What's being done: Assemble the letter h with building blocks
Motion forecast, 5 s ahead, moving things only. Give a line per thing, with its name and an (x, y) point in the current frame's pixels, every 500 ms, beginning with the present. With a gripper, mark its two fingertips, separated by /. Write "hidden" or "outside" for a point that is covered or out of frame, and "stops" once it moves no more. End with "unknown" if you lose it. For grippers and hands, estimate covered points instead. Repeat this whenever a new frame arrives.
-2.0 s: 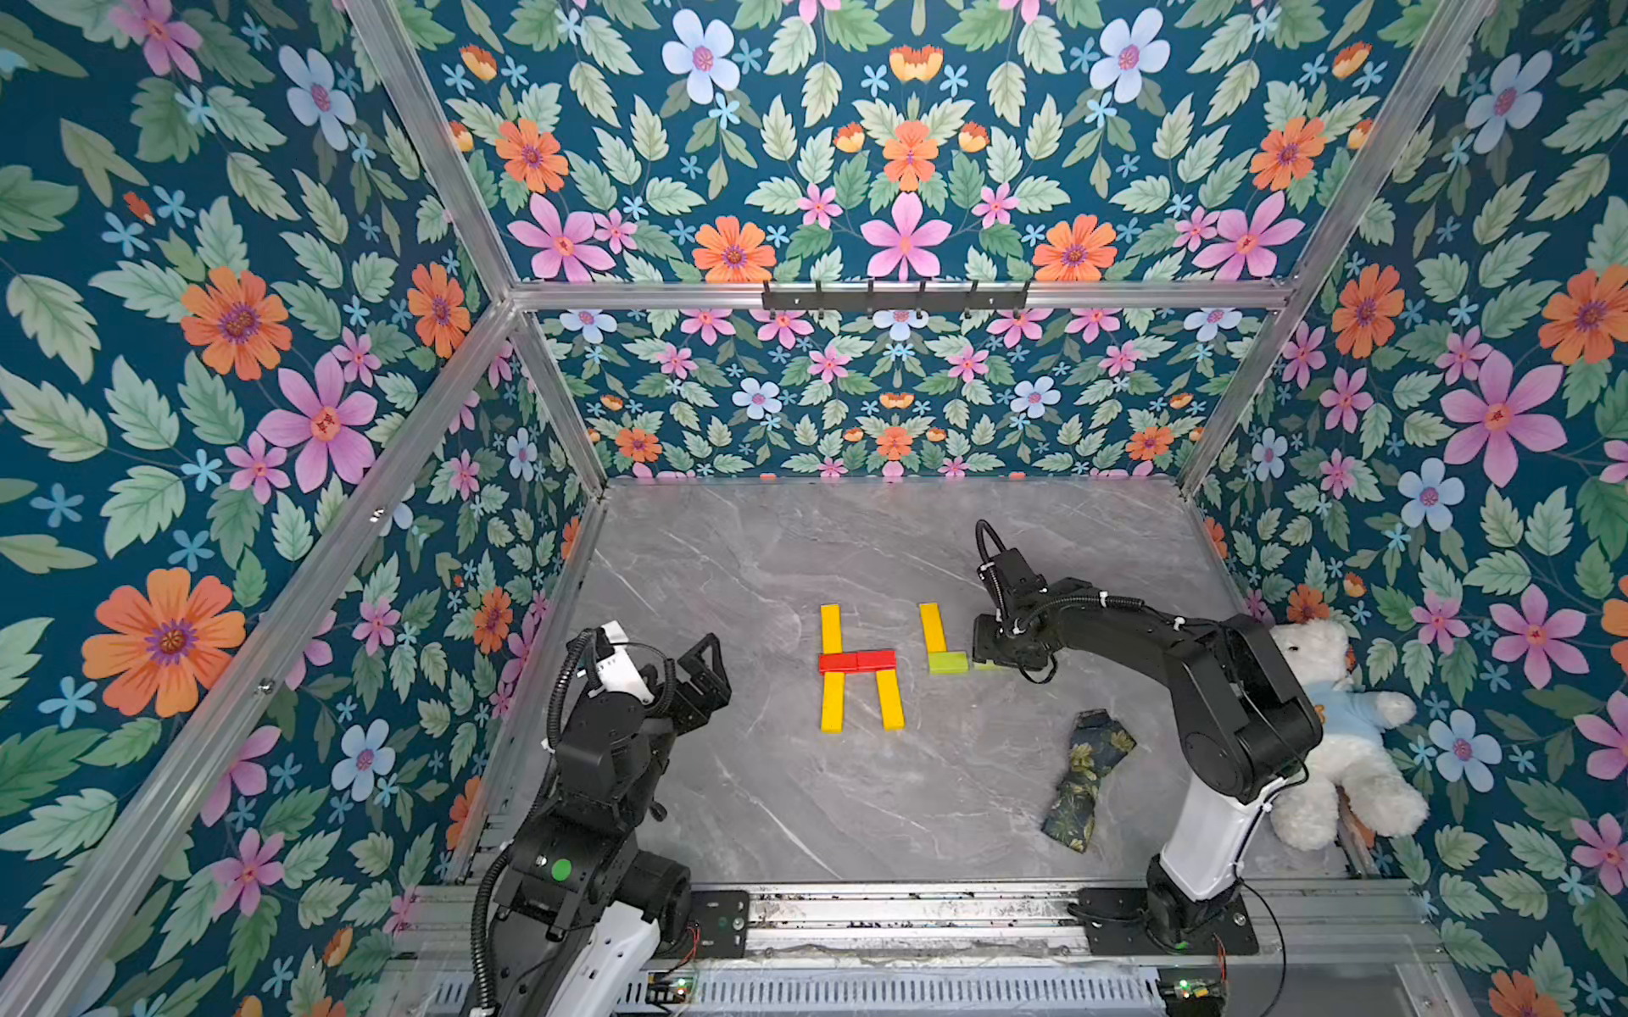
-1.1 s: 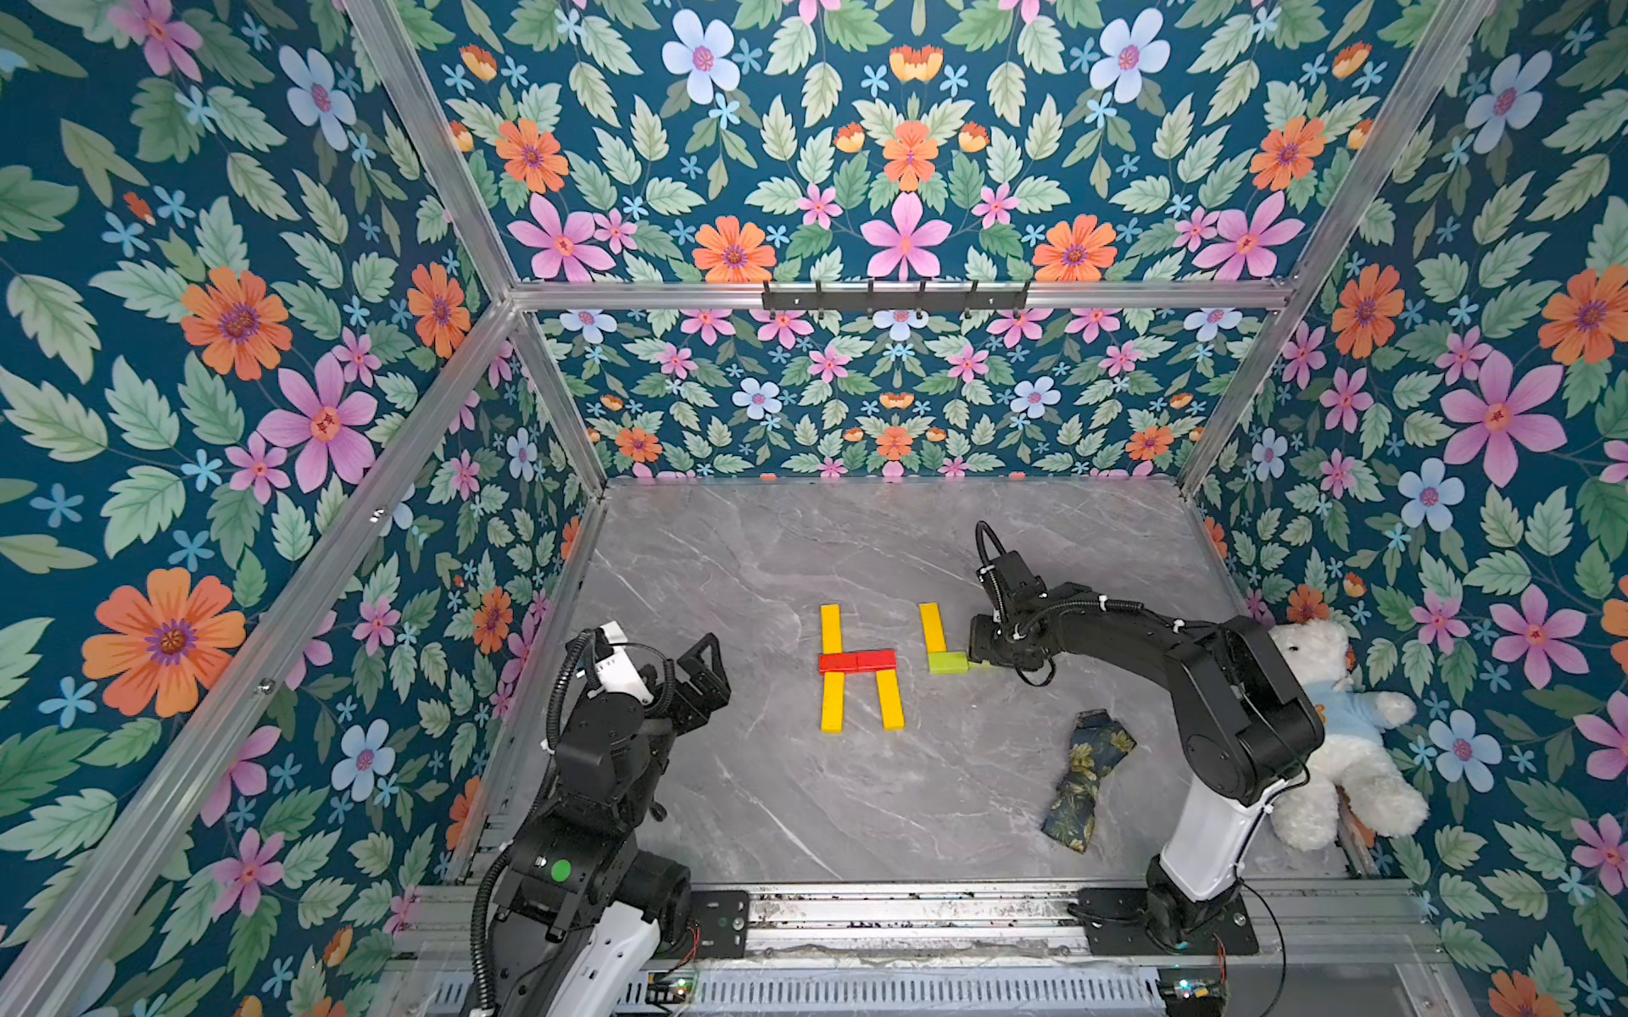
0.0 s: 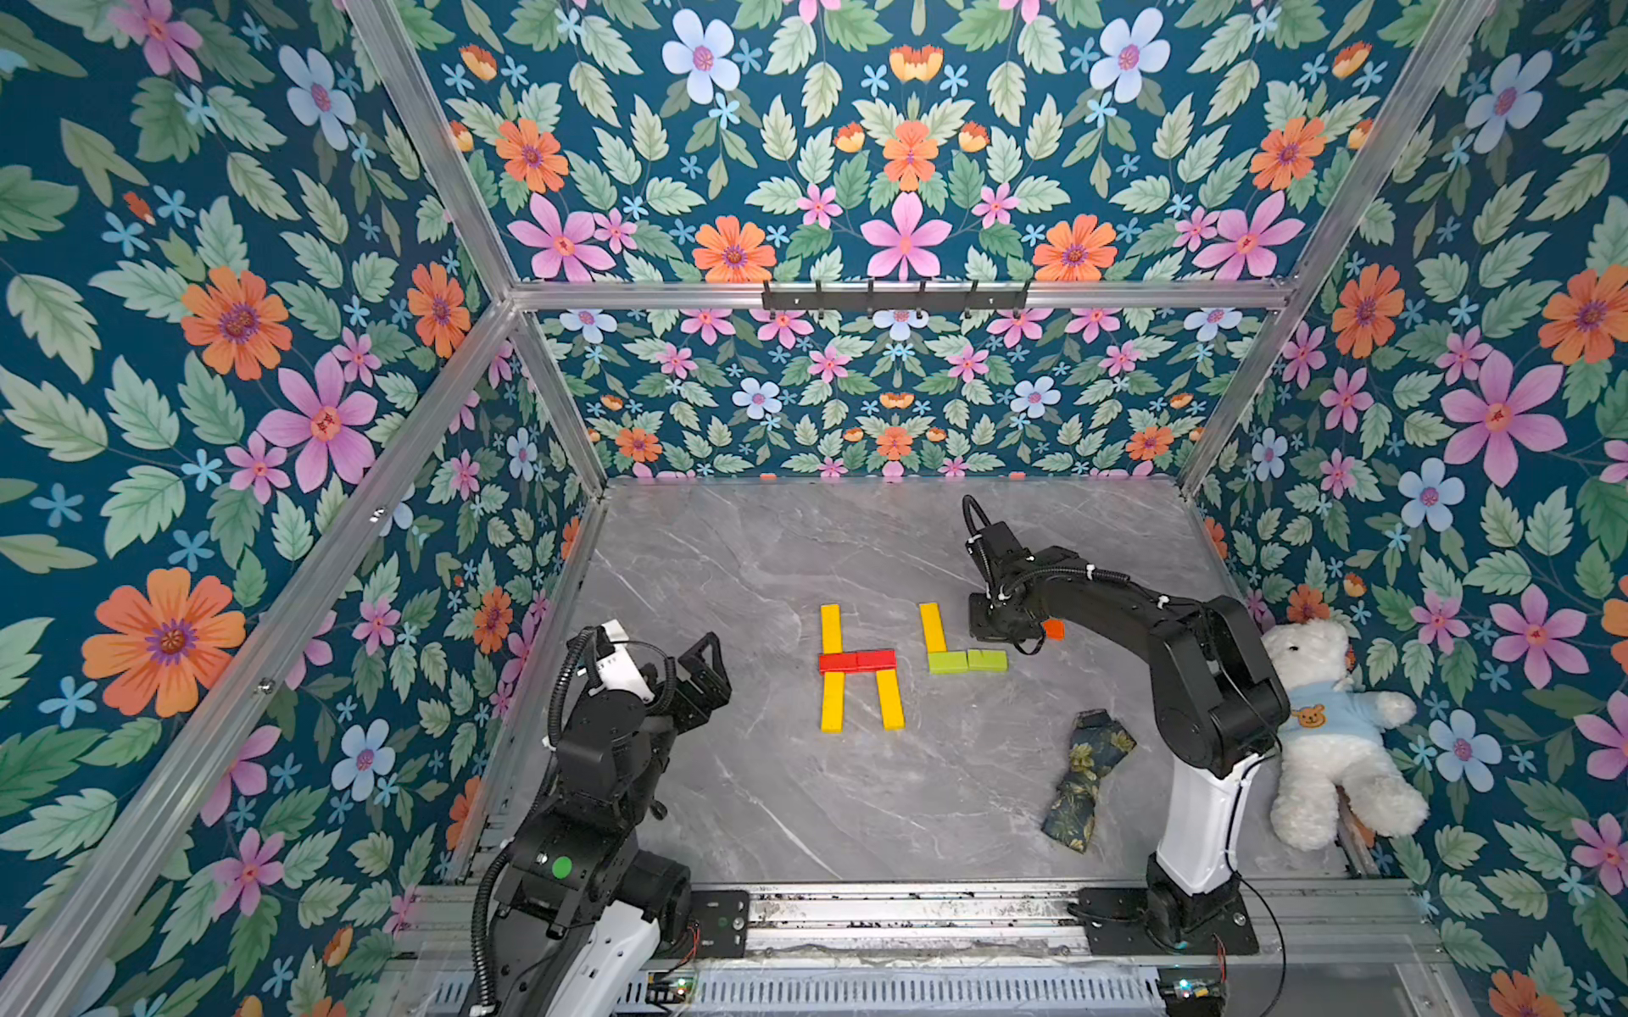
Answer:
yellow block: hidden hidden hidden (1012, 587) (1009, 585) (1001, 578) (994, 571) (976, 616) (957, 675) (942, 721) (946, 715)
right gripper: (979, 628)/(984, 641) (972, 641)/(979, 651) (969, 624)/(982, 633) (978, 595)/(1001, 600) (991, 585)/(1020, 590) (987, 579)/(1013, 583) (983, 573)/(1006, 576) (965, 621)/(989, 622) (943, 681)/(970, 682) (927, 729)/(955, 729) (932, 726)/(959, 726)

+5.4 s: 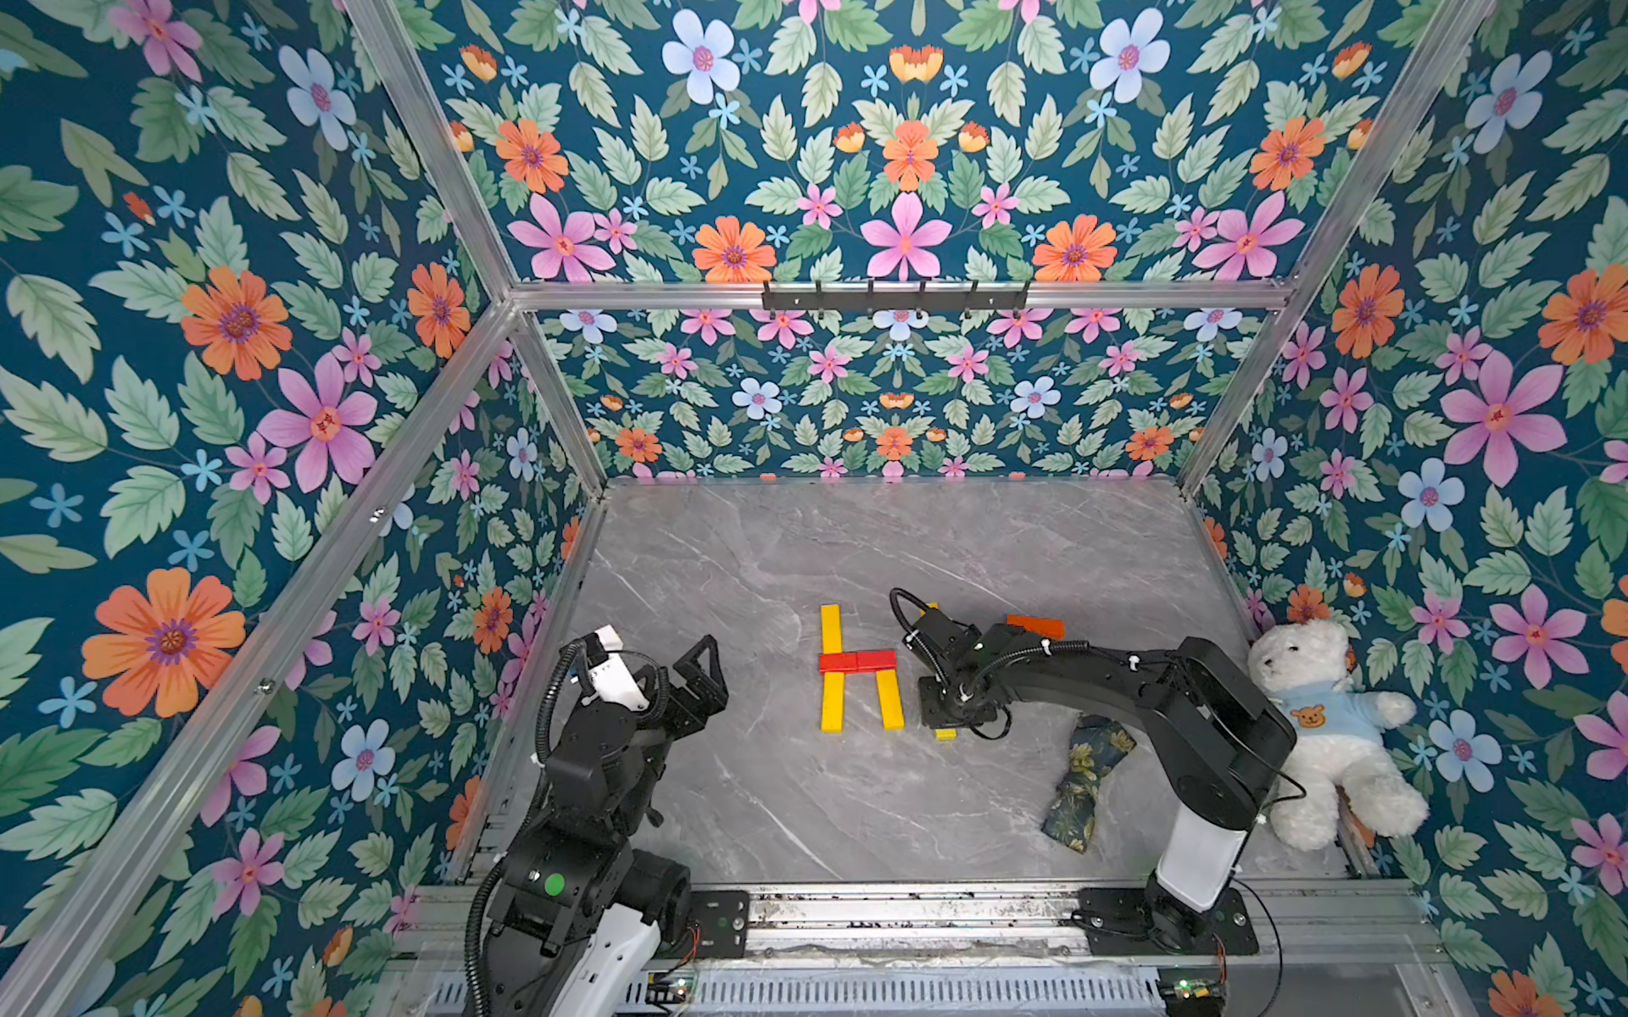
right gripper: (928, 720)/(956, 720) (930, 716)/(956, 716) (931, 713)/(956, 713) (930, 711)/(956, 711) (928, 709)/(956, 709) (947, 684)/(976, 687) (999, 628)/(1018, 646) (1029, 611)/(1035, 639) (1035, 612)/(1041, 634) (1033, 608)/(1044, 627) (1022, 608)/(1041, 621)

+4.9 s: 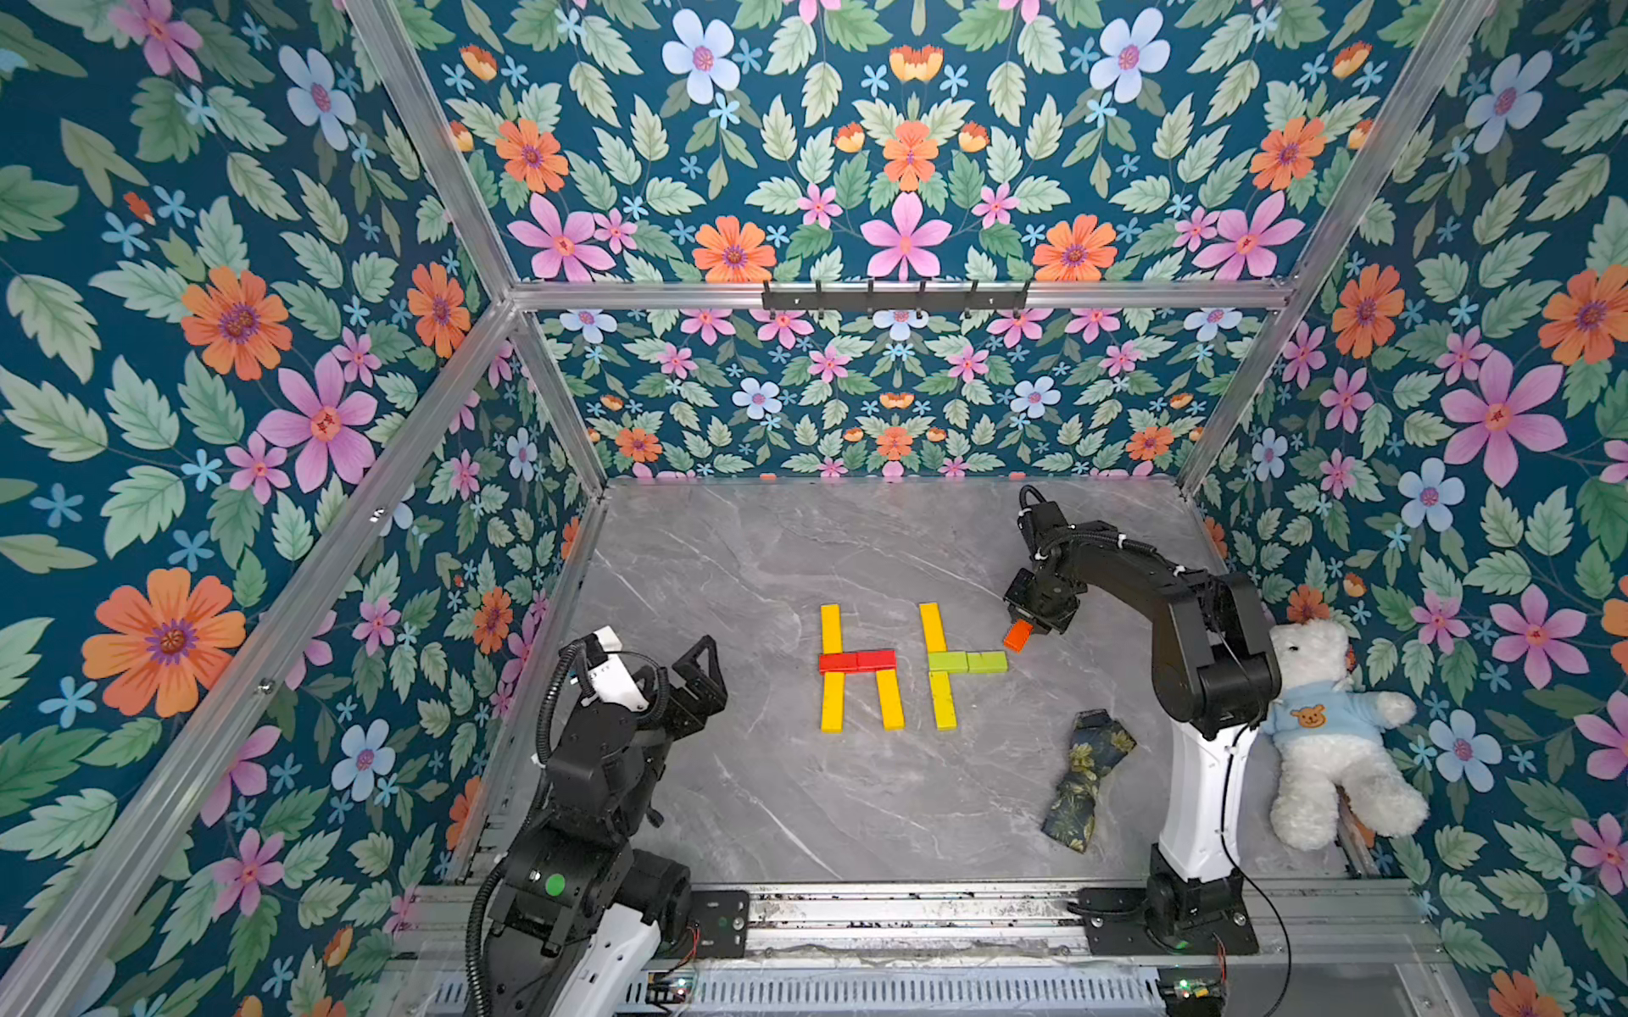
orange block: (1025, 628) (1033, 605) (1028, 689) (1015, 727) (1007, 750) hidden hidden (1005, 716) stops
right gripper: (1023, 610)/(1040, 625) (1020, 600)/(1046, 605) (1015, 689)/(1040, 689) (1002, 727)/(1028, 727) (995, 754)/(1021, 754) (993, 765)/(1020, 765) (994, 764)/(1019, 764) (998, 741)/(1021, 741) stops

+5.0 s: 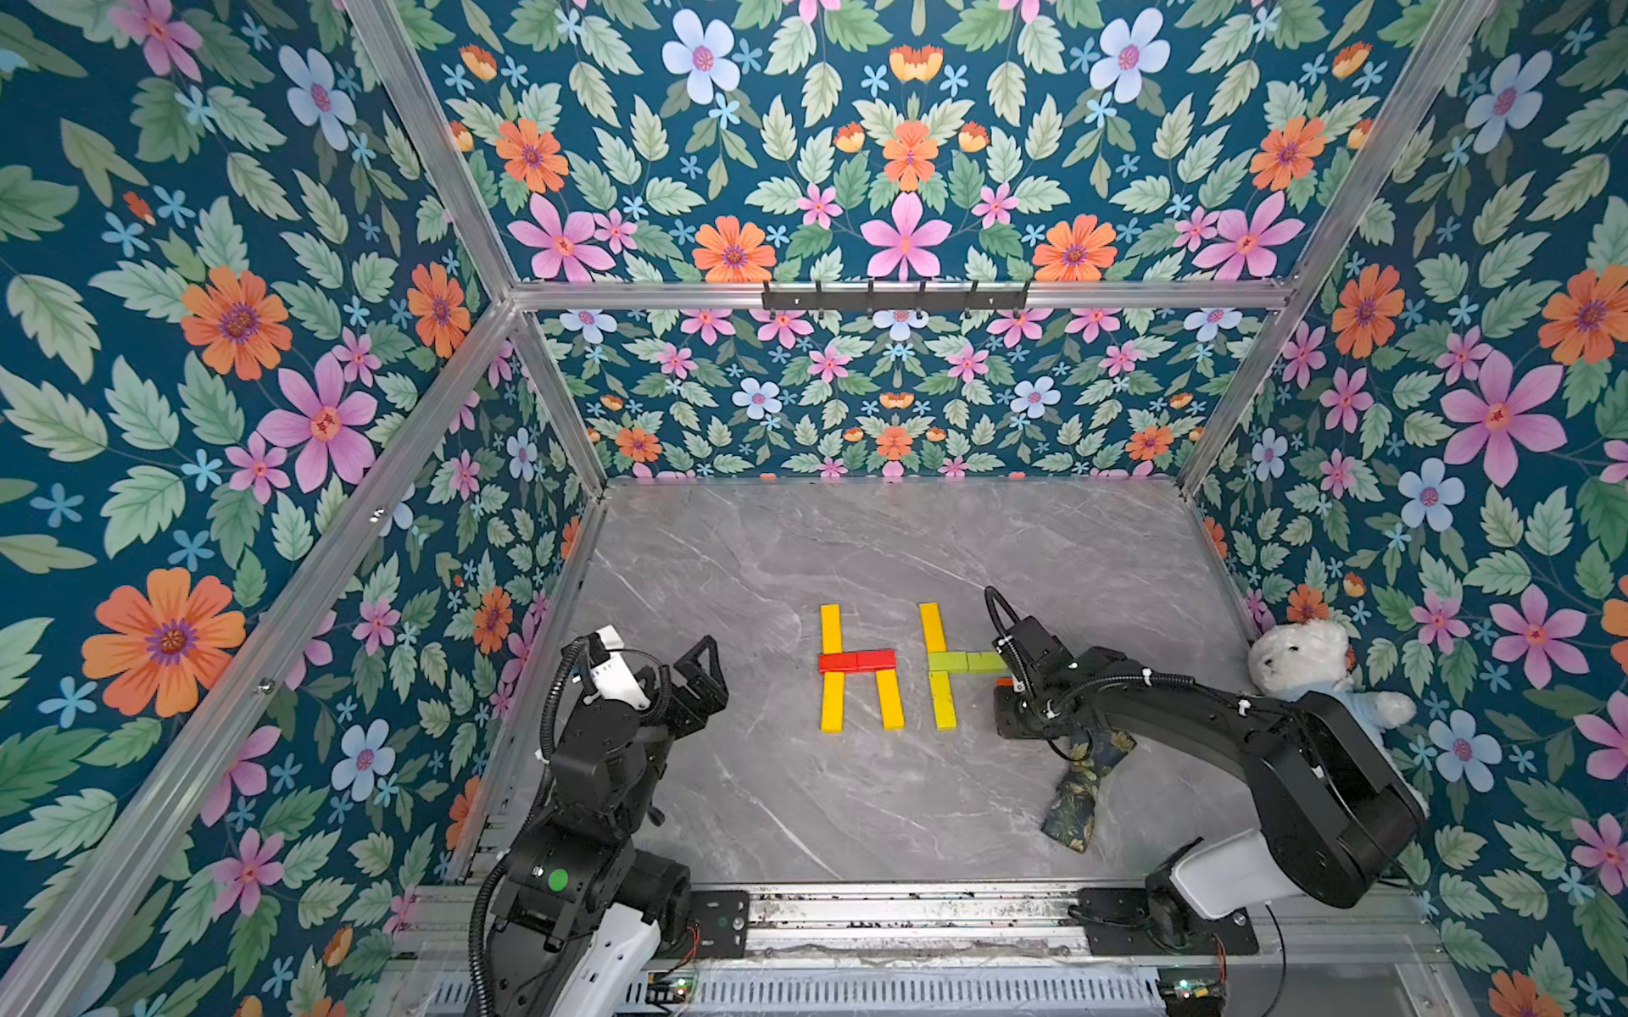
right gripper: (1002, 730)/(1023, 730) (992, 720)/(1012, 720) (1004, 725)/(1024, 725) (1005, 727)/(1026, 727) (999, 722)/(1019, 722) (995, 716)/(1016, 716) (993, 711)/(1016, 711) (994, 710)/(1017, 710) (1009, 666)/(1028, 668) stops

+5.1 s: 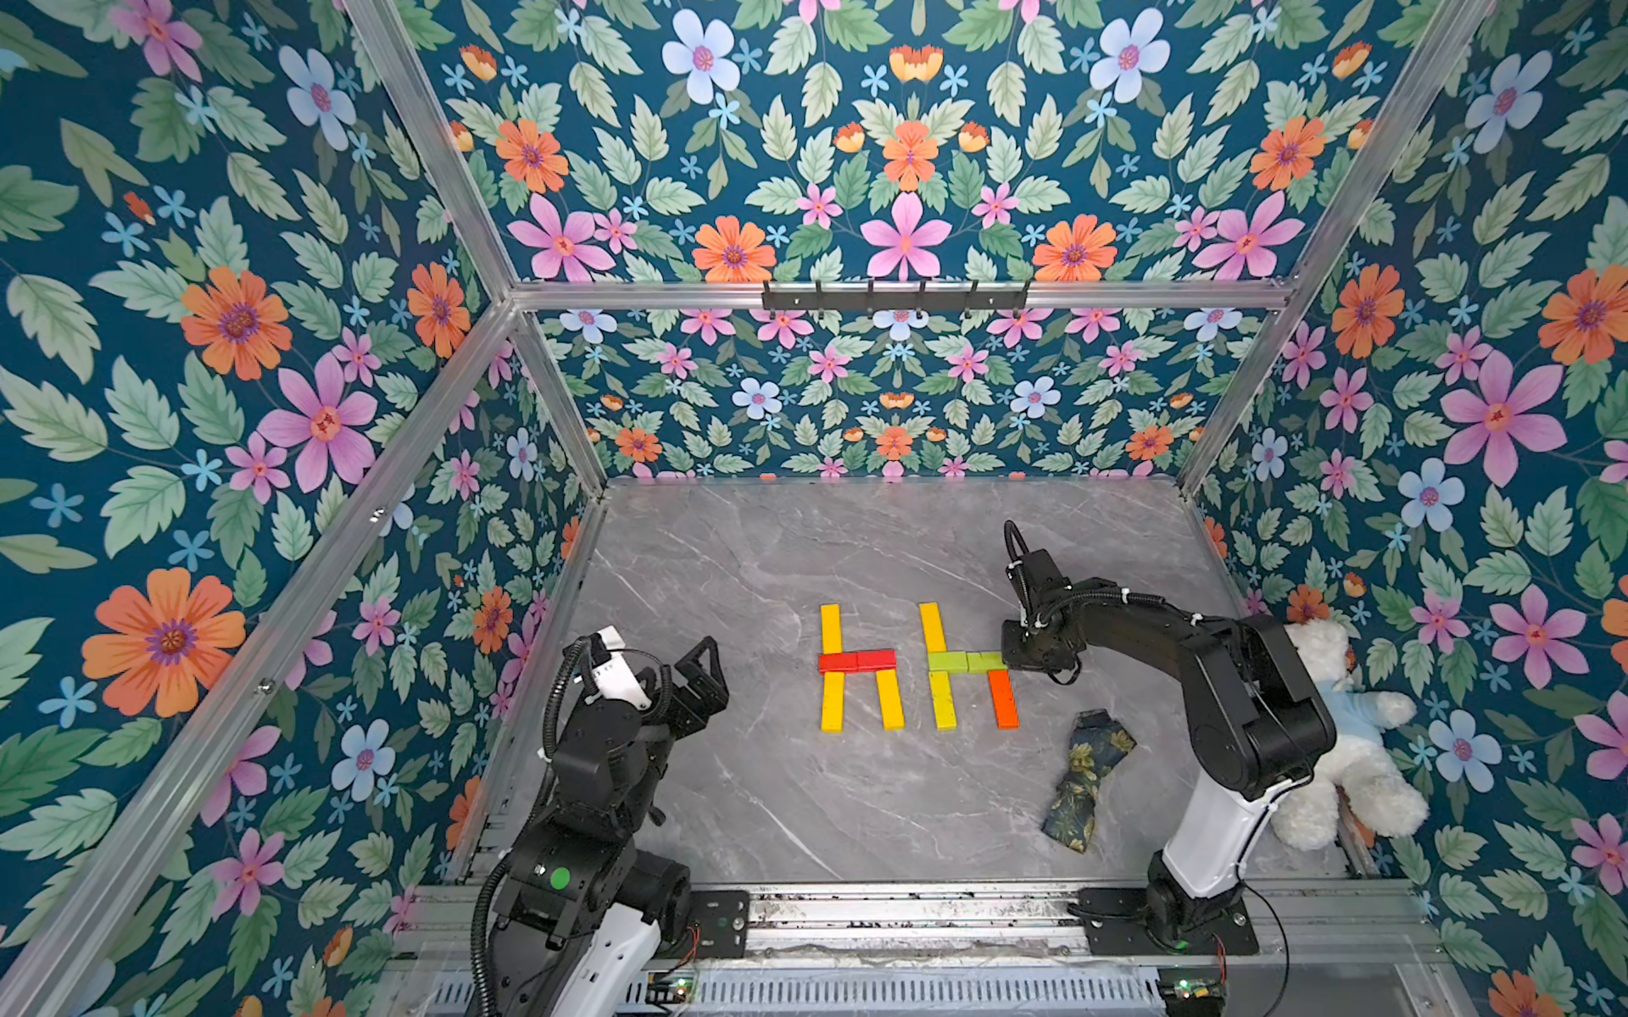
left gripper: (712, 638)/(702, 646) (712, 638)/(702, 646) (712, 638)/(702, 646) (712, 638)/(702, 646) (716, 630)/(705, 635) (725, 610)/(710, 609) (735, 589)/(716, 583) (730, 596)/(711, 587) (716, 629)/(698, 618) stops
right gripper: (1007, 661)/(1023, 664) (1004, 661)/(1019, 664) (1004, 656)/(1019, 659) (1015, 664)/(1030, 666) (1028, 691)/(1040, 698) (1040, 663)/(1046, 682) (1053, 635)/(1052, 666) (1060, 617)/(1055, 656) (1067, 613)/(1059, 655) (1085, 612)/(1073, 653) (1091, 615)/(1081, 651)

